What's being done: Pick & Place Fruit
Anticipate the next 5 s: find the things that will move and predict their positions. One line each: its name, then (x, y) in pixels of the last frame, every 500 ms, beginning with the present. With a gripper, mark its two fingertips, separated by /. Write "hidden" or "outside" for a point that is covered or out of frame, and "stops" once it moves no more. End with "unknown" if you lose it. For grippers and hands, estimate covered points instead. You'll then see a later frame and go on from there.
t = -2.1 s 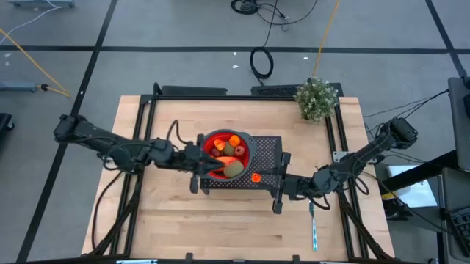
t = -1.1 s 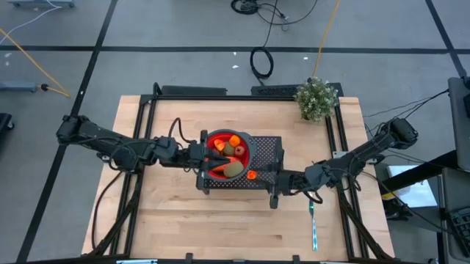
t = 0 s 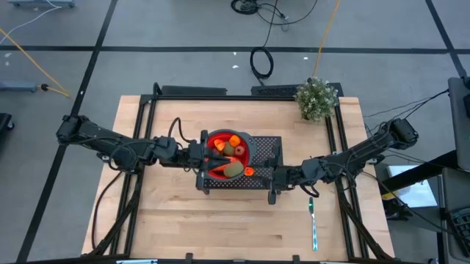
small orange fruit piece: (249, 172) (248, 170) (246, 169) (246, 169) (246, 169) (246, 169) (246, 169) (246, 169) (243, 166) (228, 150) (216, 153)
robot's left gripper: (231, 160)/(230, 161) (231, 158)/(230, 164) (232, 155)/(231, 169) (244, 154)/(243, 168) (248, 157)/(247, 170) (248, 158)/(247, 169) (247, 164)/(247, 165) (247, 164)/(247, 164) (247, 164)/(247, 164) (233, 147)/(233, 147) (221, 147)/(221, 147)
robot's right gripper: (246, 174)/(247, 166) (245, 173)/(246, 166) (244, 171)/(244, 164) (244, 171)/(244, 164) (244, 171)/(244, 164) (244, 171)/(244, 163) (244, 170)/(244, 163) (244, 172)/(245, 162) (244, 176)/(245, 162) (250, 183)/(251, 170) (256, 179)/(256, 175)

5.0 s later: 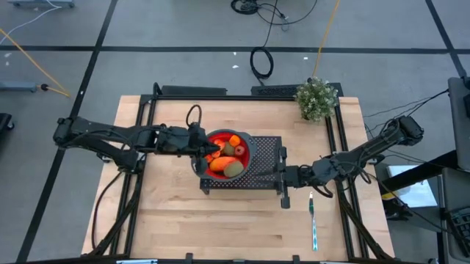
small orange fruit piece: (216, 153) (211, 150) (211, 152) (211, 153) (211, 154) (211, 155) (210, 156) stops
robot's left gripper: (221, 147)/(221, 147) (216, 144)/(216, 144) (216, 143)/(216, 143) (214, 146)/(214, 146) (215, 148)/(215, 148) (215, 148)/(215, 148) (214, 147)/(215, 149) (208, 137)/(211, 143) (196, 128)/(198, 134) (196, 144)/(197, 146) (185, 152)/(185, 153)
robot's right gripper: (256, 179)/(256, 175) (256, 178)/(256, 178) (256, 178)/(256, 178) (256, 178)/(256, 178) (256, 178)/(256, 178) (256, 178)/(256, 178) (256, 178)/(256, 178) (259, 184)/(259, 184) (274, 187)/(274, 187) (277, 192)/(277, 192) (283, 192)/(283, 192)

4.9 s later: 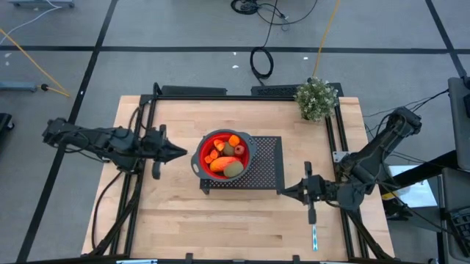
robot's left gripper: (188, 151)/(188, 152) (179, 154)/(179, 155) (177, 157)/(177, 157) stops
robot's right gripper: (282, 191)/(282, 191) (291, 199)/(291, 199) (310, 209)/(310, 209) (316, 216)/(316, 216) (316, 226)/(316, 226) (315, 226)/(315, 226) (312, 223)/(320, 222) (310, 224)/(318, 223) (313, 221)/(321, 220) (311, 223)/(318, 223) (312, 220)/(315, 220)

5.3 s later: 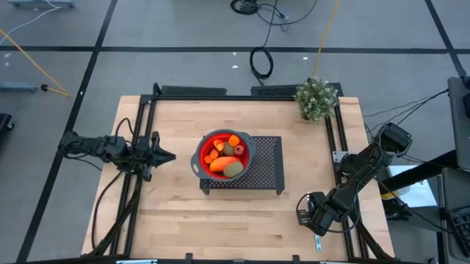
silver table knife: (314, 221) (312, 213) (311, 204) (310, 196) (307, 187) (303, 179) (308, 185) (315, 195) (303, 182) (291, 173) (280, 163)
robot's right gripper: (312, 219)/(313, 219) (315, 215)/(315, 215) (316, 210)/(316, 210) (311, 198)/(311, 198) (305, 175)/(305, 175) (304, 171)/(304, 171) (301, 184)/(301, 184) (313, 204)/(313, 203) (298, 181)/(298, 181) (277, 174)/(277, 174) (271, 164)/(271, 164)

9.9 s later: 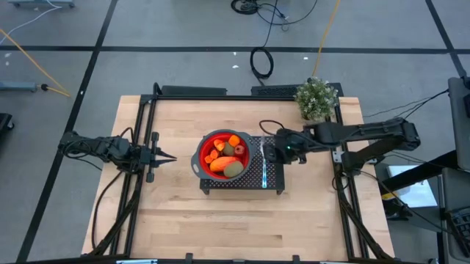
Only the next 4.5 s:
robot's left gripper: (177, 159)/(177, 160) (177, 159)/(177, 160) (177, 158)/(177, 160) (177, 158)/(177, 160) (177, 158)/(177, 160) (177, 154)/(177, 155) (177, 154)/(177, 155) (177, 151)/(177, 152) (177, 147)/(177, 149) (182, 147)/(183, 148)
robot's right gripper: (270, 161)/(270, 161) (277, 153)/(277, 153) (288, 147)/(288, 147) (292, 160)/(292, 160) (302, 162)/(302, 162) (315, 154)/(315, 154) (301, 159)/(301, 159) (304, 158)/(304, 158) (298, 162)/(298, 162) (298, 160)/(298, 160)

